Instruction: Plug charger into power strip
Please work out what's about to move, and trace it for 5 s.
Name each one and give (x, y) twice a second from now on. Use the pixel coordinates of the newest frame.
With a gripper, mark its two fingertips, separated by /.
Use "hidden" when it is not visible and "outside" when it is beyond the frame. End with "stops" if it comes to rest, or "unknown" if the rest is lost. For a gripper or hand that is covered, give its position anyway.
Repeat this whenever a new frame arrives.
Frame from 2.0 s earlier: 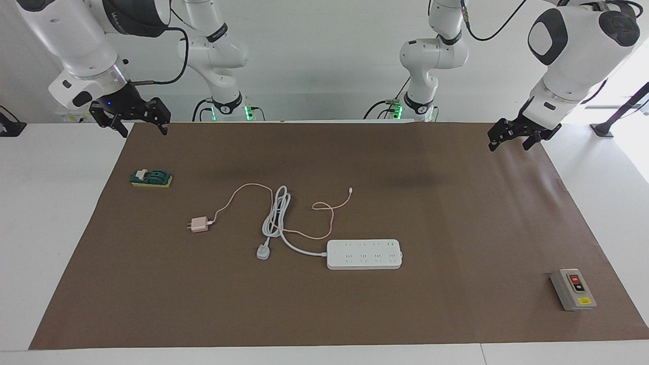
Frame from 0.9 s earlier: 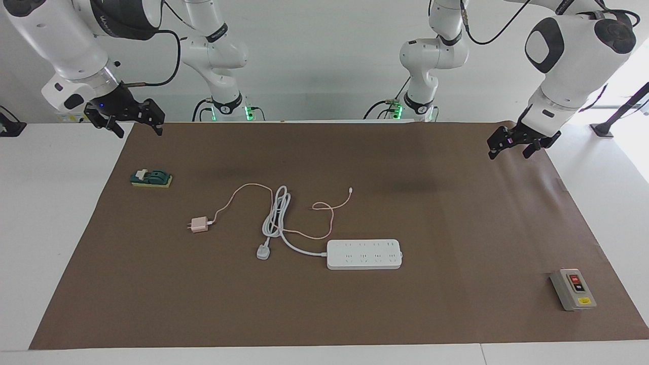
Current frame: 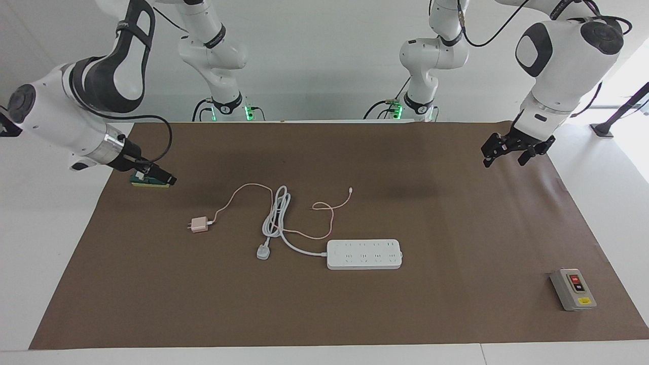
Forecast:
pink charger with cable: (199, 224) (199, 224) (199, 224) (199, 224) (199, 224) (199, 224) (200, 224) (226, 227) (275, 228) (326, 227) (347, 219)
robot's left gripper: (488, 164)/(520, 162) (477, 170)/(509, 168) (448, 162)/(478, 164) (419, 162)/(437, 173) (400, 178)/(405, 192) (395, 182)/(398, 198) (391, 200)/(389, 216) (380, 203)/(375, 218) (378, 205)/(372, 217) stops
robot's right gripper: (156, 175)/(173, 188) (175, 192)/(182, 212) (186, 207)/(189, 229) (192, 216)/(194, 238) (194, 215)/(196, 238) (197, 216)/(199, 235) (199, 220)/(200, 232) (224, 220)/(224, 234) (277, 226)/(277, 241) (328, 218)/(329, 234) (346, 214)/(347, 230)

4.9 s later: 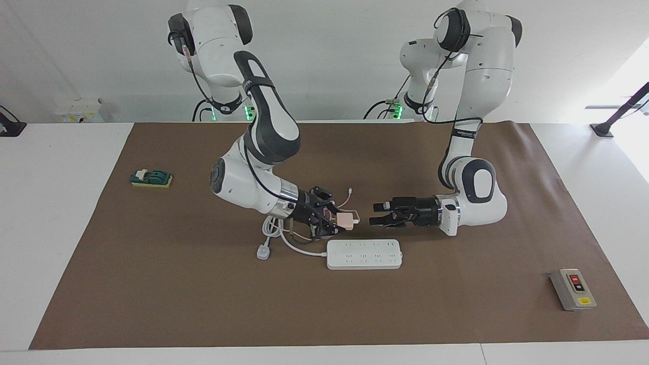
pink charger with cable: (345, 220) (366, 215) (369, 214) (369, 214) (369, 215) (380, 214) (404, 210) (436, 196) (487, 168) (505, 159) (483, 169)
white coiled power cord: (279, 221) (282, 223) (283, 223) (283, 223) (283, 223) (289, 222) (303, 219) (315, 217) stops
robot's left gripper: (376, 209)/(372, 222) (376, 209)/(372, 222) (376, 209)/(372, 222) (373, 211)/(370, 222) (370, 215)/(369, 219) (375, 216)/(374, 221) (408, 214)/(409, 218) (455, 183)/(460, 186) (500, 164)/(507, 165) (506, 159)/(514, 160) (473, 170)/(481, 166)
robot's right gripper: (344, 214)/(345, 230) (362, 209)/(363, 224) (364, 208)/(366, 223) (364, 208)/(366, 223) (363, 209)/(365, 224) (359, 203)/(360, 232) (322, 205)/(319, 237) (271, 192)/(269, 223) (227, 180)/(235, 205) (185, 174)/(207, 188) (148, 162)/(181, 165)

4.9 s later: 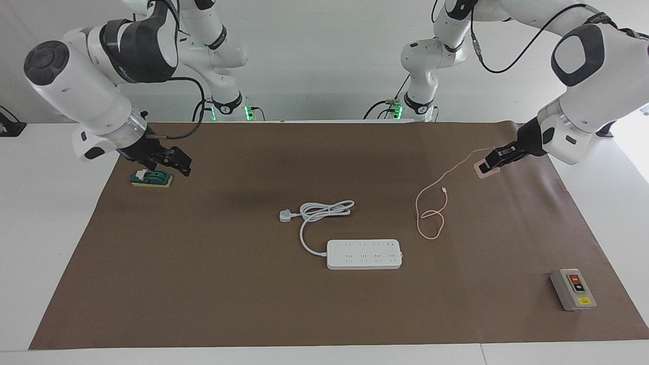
pink charger with cable: (486, 168) (455, 180) (444, 195) (423, 228) (411, 247) (400, 239) (395, 235) stops
robot's left gripper: (476, 169)/(484, 166) (452, 182)/(459, 177) (438, 207)/(441, 199) (423, 248)/(421, 239) (412, 252)/(410, 242) (403, 245)/(401, 235) (398, 240)/(397, 230) (401, 242)/(400, 233) (401, 245)/(399, 236) (399, 244)/(398, 235) (395, 243)/(394, 234)
robot's right gripper: (150, 164)/(183, 168) (129, 139)/(165, 138) (130, 130)/(166, 129) stops

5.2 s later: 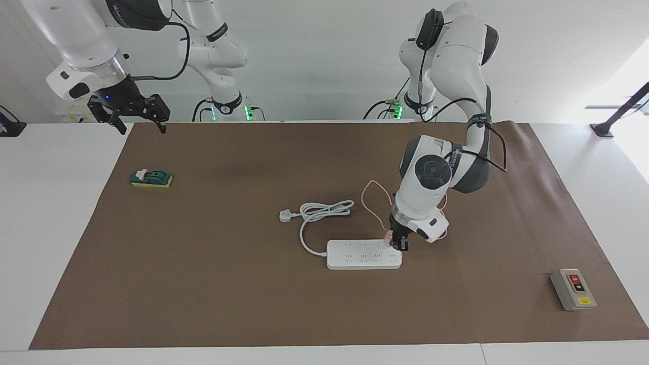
robot's left gripper: (395, 244)/(394, 234) (395, 243)/(394, 234) (395, 243)/(394, 234) (395, 243)/(394, 234) (395, 243)/(394, 234) (396, 245)/(395, 236) (394, 246)/(394, 237) (394, 246)/(393, 237) (414, 258)/(410, 236) (456, 248)/(455, 219) (507, 217)/(524, 196)

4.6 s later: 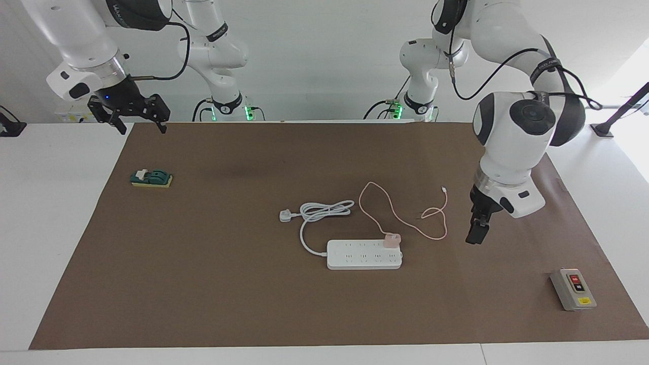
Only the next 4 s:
robot's left gripper: (468, 242)/(470, 214) (514, 207)/(534, 191) (515, 177)/(544, 167) (505, 157)/(536, 149) (509, 157)/(540, 148) (516, 147)/(546, 140) (507, 145)/(539, 140) (494, 140)/(526, 138) (495, 139)/(527, 136)

